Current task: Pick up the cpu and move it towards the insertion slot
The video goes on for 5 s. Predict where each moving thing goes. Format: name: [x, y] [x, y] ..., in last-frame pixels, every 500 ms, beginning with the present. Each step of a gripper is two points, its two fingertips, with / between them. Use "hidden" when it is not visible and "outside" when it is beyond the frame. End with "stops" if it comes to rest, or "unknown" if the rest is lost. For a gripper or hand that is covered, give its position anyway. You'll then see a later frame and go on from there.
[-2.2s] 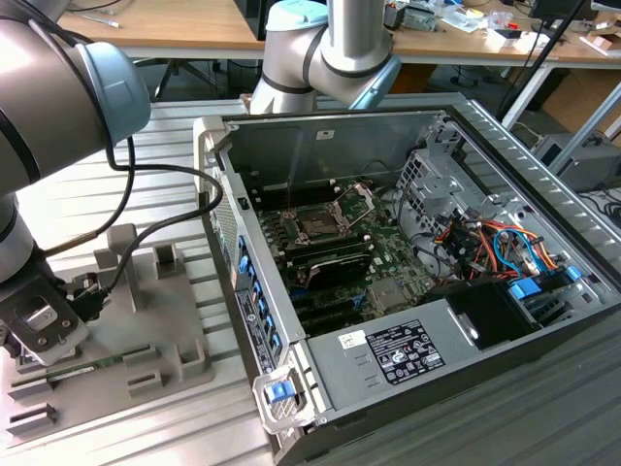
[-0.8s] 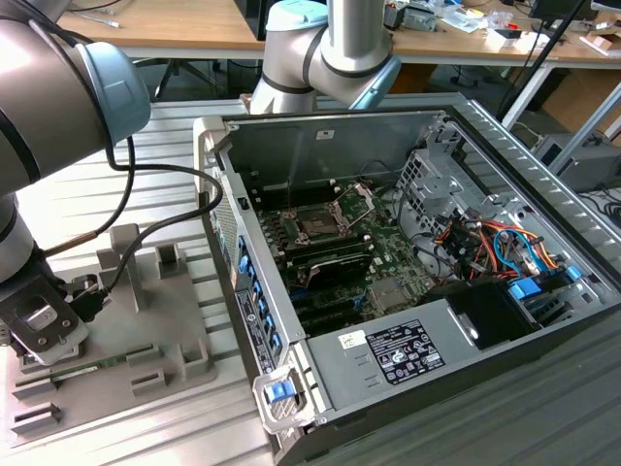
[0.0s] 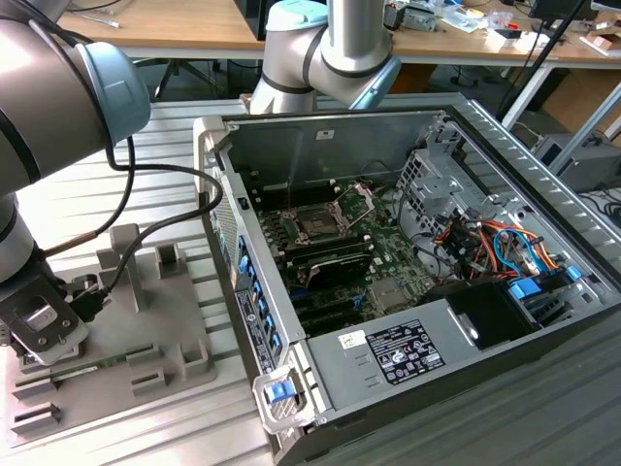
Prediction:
silver square CPU: [49, 345] [48, 344] [48, 343] [46, 340] [44, 338] [43, 336] [41, 335] [39, 332] [37, 330] [35, 328] [33, 326]
robot gripper: [25, 352]/[74, 338] [24, 351]/[73, 337] [23, 350]/[72, 335] [22, 347]/[70, 333] [20, 345]/[68, 330] [18, 343]/[67, 329] [16, 341]/[66, 327] [14, 339]/[64, 324] [12, 337]/[62, 322] [10, 335]/[60, 320] [8, 333]/[59, 318]

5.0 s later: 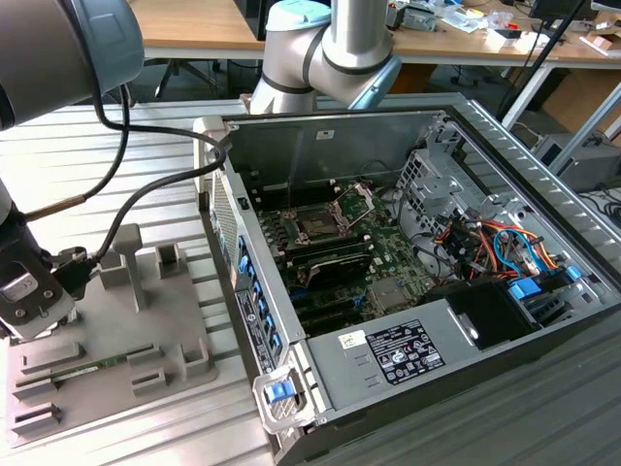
silver square CPU: [33, 326] [31, 324] [29, 322] [27, 320] [24, 317] [22, 315] [21, 312] [19, 310] [17, 307] [15, 304] [14, 302]
robot gripper: [8, 333]/[59, 318] [6, 331]/[58, 316] [4, 329]/[56, 314] [2, 327]/[54, 312] [0, 324]/[52, 310] [0, 321]/[50, 307] [0, 319]/[49, 305] [0, 317]/[48, 302] [0, 315]/[47, 300] [0, 312]/[45, 298] [0, 310]/[44, 296]

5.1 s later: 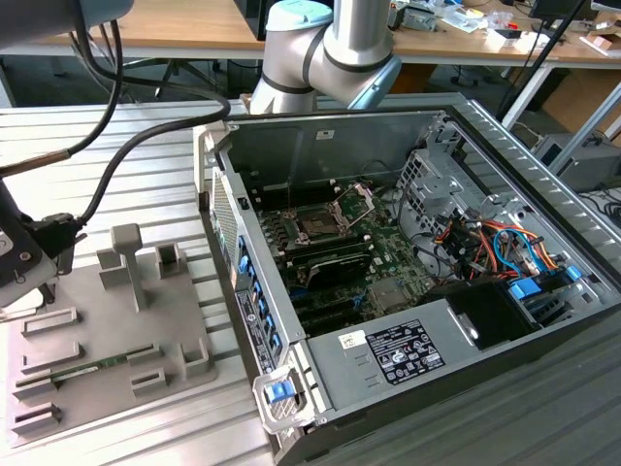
silver square CPU: [14, 302] [12, 300] [11, 297] [9, 294] [7, 291] [6, 289] [5, 286] [3, 284] [2, 281] [1, 278] [0, 274]
robot gripper: [0, 310]/[44, 295] [0, 307]/[42, 293] [0, 304]/[41, 290] [0, 302]/[40, 287] [0, 299]/[38, 284] [0, 297]/[37, 282] [0, 294]/[36, 280] [0, 291]/[35, 277] [0, 288]/[33, 274] [0, 285]/[32, 272] [0, 282]/[30, 269]

